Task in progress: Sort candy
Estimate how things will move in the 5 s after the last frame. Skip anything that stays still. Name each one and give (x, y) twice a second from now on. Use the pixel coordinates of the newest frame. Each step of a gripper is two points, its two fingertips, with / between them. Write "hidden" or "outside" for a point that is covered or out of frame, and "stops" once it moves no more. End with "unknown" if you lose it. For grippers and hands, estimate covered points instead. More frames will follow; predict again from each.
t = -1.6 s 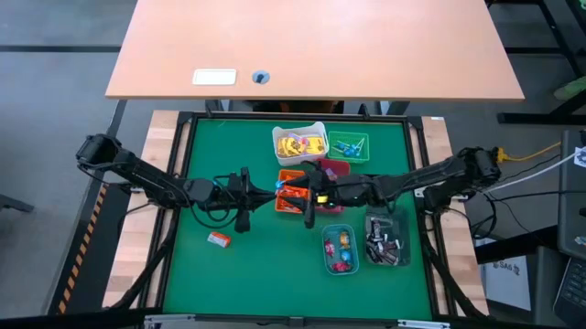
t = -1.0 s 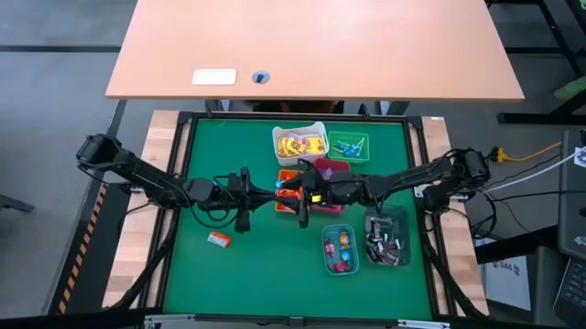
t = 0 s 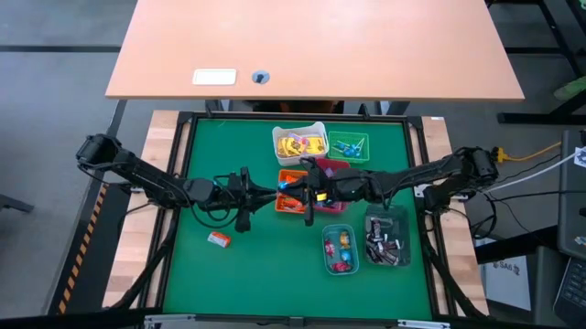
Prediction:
blue candy packet: hidden hidden hidden hidden (201, 189) hidden hidden (201, 195) (214, 198) (250, 196) (290, 193)
robot's left gripper: (276, 193)/(276, 197) (276, 193)/(277, 198) (274, 187)/(274, 192) (258, 180)/(258, 186) (240, 165)/(242, 172) (213, 179)/(219, 187) (211, 185)/(218, 192) (207, 189)/(214, 195) (216, 194)/(217, 194) (263, 198)/(263, 198) (292, 185)/(292, 185)
robot's right gripper: (277, 188)/(277, 188) (313, 158)/(313, 158) (342, 145)/(343, 144) (345, 140)/(349, 135) (344, 142)/(350, 133) (343, 144)/(349, 135) (343, 144)/(349, 135) (342, 144)/(349, 135) (337, 151)/(342, 143) (329, 153)/(333, 145) (326, 149)/(330, 141)

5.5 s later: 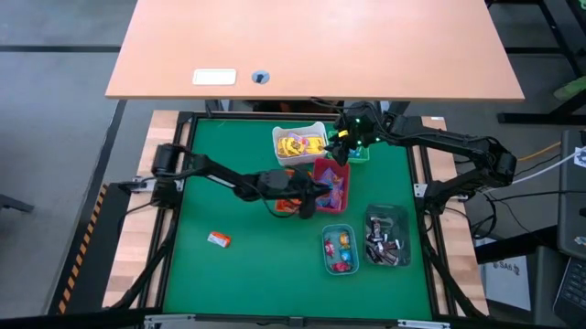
blue candy packet: (326, 190) (331, 179) (330, 174) stops
orange and white candy bar: (219, 239) (219, 239) (219, 239) (219, 239) (219, 239) (219, 239) (219, 239) (220, 239) (222, 239) (226, 239) (233, 239)
robot's left gripper: (331, 189)/(331, 189) (336, 184)/(337, 189) (332, 178)/(334, 185) (289, 192)/(289, 199) (246, 225)/(245, 232) (226, 230)/(226, 243) (213, 232)/(212, 244) (218, 233)/(216, 244) (220, 232)/(218, 241) (222, 234)/(221, 241) (230, 235)/(229, 242)
robot's right gripper: (325, 148)/(329, 140) (325, 148)/(329, 140) (325, 149)/(329, 141) (325, 148)/(329, 141) (325, 148)/(329, 141) (325, 149)/(329, 141) (337, 162)/(337, 158) (364, 170)/(364, 169) (379, 178)/(379, 177) (381, 181)/(380, 180) (376, 180)/(376, 179)

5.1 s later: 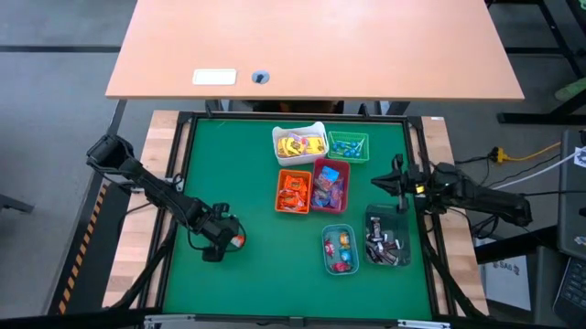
orange and white candy bar: (234, 239) (246, 240) (257, 241) (259, 240) (259, 240) (259, 240) (259, 241) (259, 241) (259, 241) (260, 242) (271, 232)
robot's left gripper: (230, 235)/(229, 242) (240, 238)/(239, 245) (260, 235)/(260, 242) (268, 233)/(267, 239) (258, 229)/(261, 238) (255, 233)/(262, 237) (257, 238)/(266, 240) (252, 240)/(262, 242) (254, 238)/(264, 241) (257, 239)/(262, 241) (275, 244)/(278, 245)

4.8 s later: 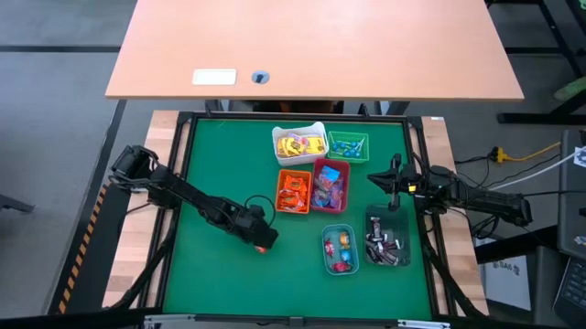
orange and white candy bar: (262, 244) (284, 214) (298, 192) (301, 187) stops
robot's left gripper: (262, 242)/(266, 243) (298, 224)/(300, 225) (299, 193)/(302, 195) (297, 185)/(301, 190) (274, 162)/(274, 163) (239, 178)/(239, 178) (228, 183)/(228, 183) (225, 183)/(224, 183) (231, 182)/(231, 183) (231, 188)/(231, 188) (231, 188)/(231, 188)

